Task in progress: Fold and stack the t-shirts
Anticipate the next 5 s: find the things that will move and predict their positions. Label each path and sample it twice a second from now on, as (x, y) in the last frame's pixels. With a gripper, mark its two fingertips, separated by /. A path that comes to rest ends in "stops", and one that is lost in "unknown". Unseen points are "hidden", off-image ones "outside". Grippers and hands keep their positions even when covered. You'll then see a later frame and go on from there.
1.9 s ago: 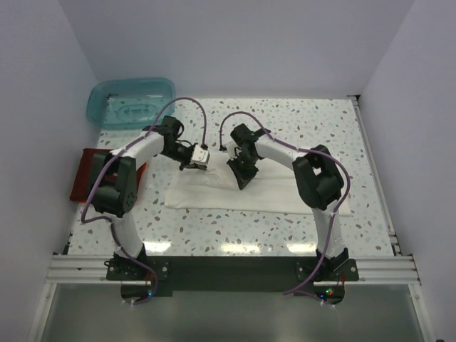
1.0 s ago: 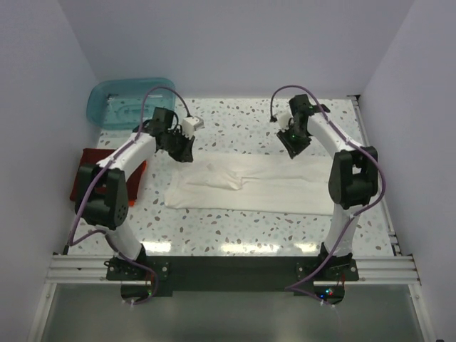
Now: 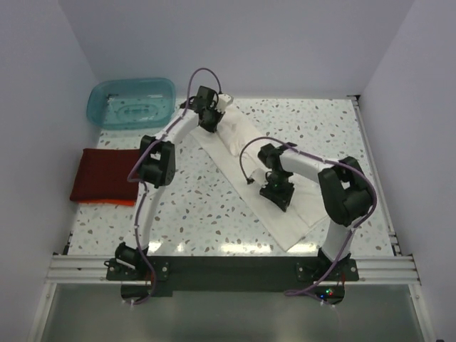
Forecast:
white t-shirt with black print: (263, 178) (263, 178) (264, 179) (256, 183) (244, 185) (243, 182) (240, 166) stops
robot's left gripper: (215, 131)/(215, 131) (213, 129)/(215, 131) (214, 160)/(215, 160) (211, 139)/(212, 139) (199, 145)/(204, 147) (215, 158)/(219, 159) (217, 137)/(221, 139) (202, 112)/(216, 127) (203, 166)/(205, 192) (211, 214)/(205, 229) (214, 219)/(208, 232)
robot's right gripper: (284, 211)/(286, 206) (271, 195)/(274, 191) (296, 198)/(296, 198) (274, 221)/(274, 220) (250, 189)/(252, 187) (258, 162)/(258, 162) (258, 143)/(259, 142) (254, 125)/(267, 114) (258, 192)/(261, 169) (264, 231)/(263, 223) (265, 235)/(263, 229)

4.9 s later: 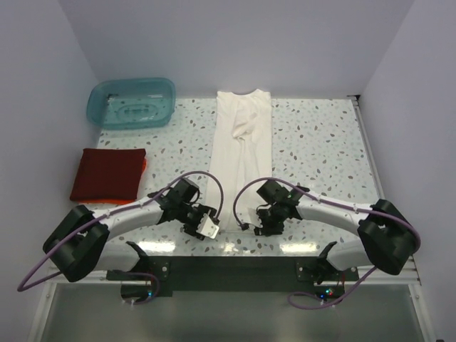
white t-shirt with black print: (240, 164) (240, 164) (241, 167) (241, 168) (242, 163) (244, 154) (242, 146) (243, 141) (243, 139) stops
robot's left gripper: (213, 220)/(207, 233) (213, 224)/(212, 224) (211, 231)/(211, 231) (211, 231)/(211, 231) (215, 225)/(215, 225) (220, 184)/(220, 185) (221, 155)/(221, 156) (223, 141)/(223, 141) (224, 141)/(224, 141) (224, 138)/(224, 138) (225, 135)/(225, 136)
robot's right gripper: (266, 236)/(263, 229) (261, 228)/(260, 228) (265, 244)/(262, 236) (265, 242)/(263, 237) (262, 235)/(262, 235) (262, 201)/(262, 200) (260, 164)/(260, 163) (263, 150)/(263, 150) (264, 148)/(264, 148) stops

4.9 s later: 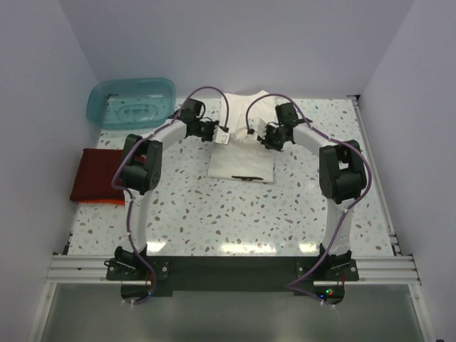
white t-shirt with black print: (244, 138) (244, 138) (244, 138) (244, 138) (244, 138) (246, 129) (247, 145) (251, 181) (249, 182) (246, 176) (243, 192)
robot's left gripper: (225, 135)/(225, 136) (219, 115)/(220, 130) (212, 144)/(211, 159) (214, 166)/(212, 177) (213, 176)/(213, 177) (216, 157)/(216, 157) (221, 172)/(221, 172) (219, 206)/(219, 206) (218, 161)/(218, 161) (222, 144)/(222, 144) (218, 163)/(218, 163)
robot's right gripper: (267, 147)/(267, 147) (271, 143)/(276, 133) (263, 167)/(265, 159) (265, 187)/(266, 179) (265, 179)/(265, 179) (271, 163)/(271, 163) (280, 174)/(280, 174) (291, 208)/(290, 208) (273, 160)/(273, 159) (274, 153)/(274, 153) (273, 171)/(273, 170)

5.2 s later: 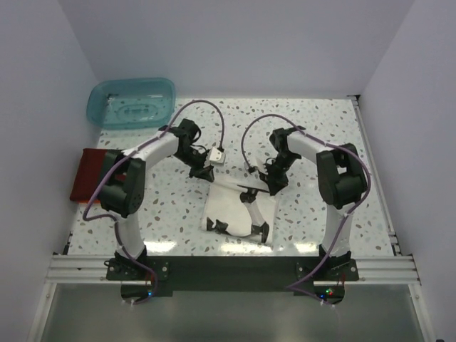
robot's left gripper: (214, 180)/(214, 180) (224, 172)/(224, 172) (221, 167)/(220, 174) (223, 161)/(222, 172) (229, 171)/(227, 182) (236, 180)/(234, 188) (234, 191)/(234, 191) (236, 186)/(236, 186) (238, 178)/(238, 178) (239, 169)/(238, 175) (230, 153)/(228, 167)
robot's right gripper: (271, 194)/(271, 194) (278, 187)/(278, 186) (279, 187)/(279, 186) (271, 185)/(271, 184) (263, 189)/(263, 180) (254, 160)/(256, 157) (238, 168)/(239, 167) (233, 186)/(233, 186) (234, 193)/(234, 193) (236, 192)/(236, 192) (240, 170)/(242, 167)

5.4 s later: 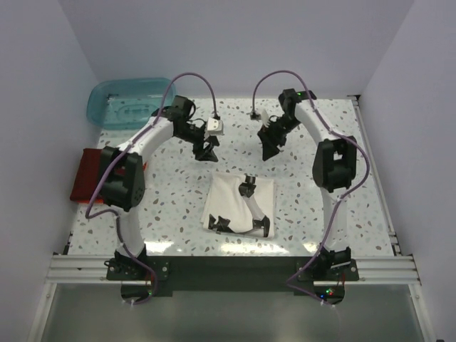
white t-shirt with black print: (239, 204) (239, 204) (240, 204) (240, 201) (242, 188) (242, 177) stops
robot's left gripper: (220, 146)/(219, 161) (216, 166)/(215, 177) (219, 173)/(218, 176) (215, 172)/(215, 172) (214, 160)/(214, 160) (207, 140)/(211, 146) (228, 182)/(231, 185) (219, 202)/(221, 200) (201, 184)/(205, 184) (176, 166)/(185, 164) (173, 170)/(184, 167)
robot's right gripper: (262, 160)/(265, 152) (264, 181)/(267, 175) (267, 182)/(268, 180) (271, 176)/(271, 176) (272, 165)/(272, 165) (268, 152)/(274, 145) (248, 190)/(251, 189) (259, 205)/(263, 206) (270, 191)/(274, 192) (228, 190)/(233, 182) (208, 205)/(211, 196)

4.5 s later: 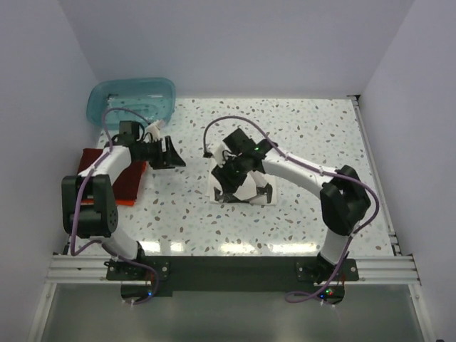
white t-shirt with black print: (242, 177) (242, 177) (242, 177) (240, 177) (235, 178) (229, 176) (210, 173) (175, 170) (155, 161) (142, 153) (133, 154)
robot's left gripper: (175, 166)/(185, 164) (173, 171)/(184, 167) (178, 178)/(189, 173) (201, 177)/(211, 169) (214, 181)/(220, 171) (217, 174)/(217, 174) (196, 167)/(197, 167) (158, 162)/(159, 162) (146, 154)/(147, 155) (137, 146)/(139, 146) (126, 149)/(127, 149)
robot's right gripper: (225, 192)/(229, 184) (208, 205)/(211, 196) (210, 199)/(210, 199) (209, 190)/(209, 190) (202, 185)/(202, 185) (197, 187)/(198, 183) (219, 167)/(229, 148) (236, 175)/(247, 155) (240, 179)/(250, 158) stops

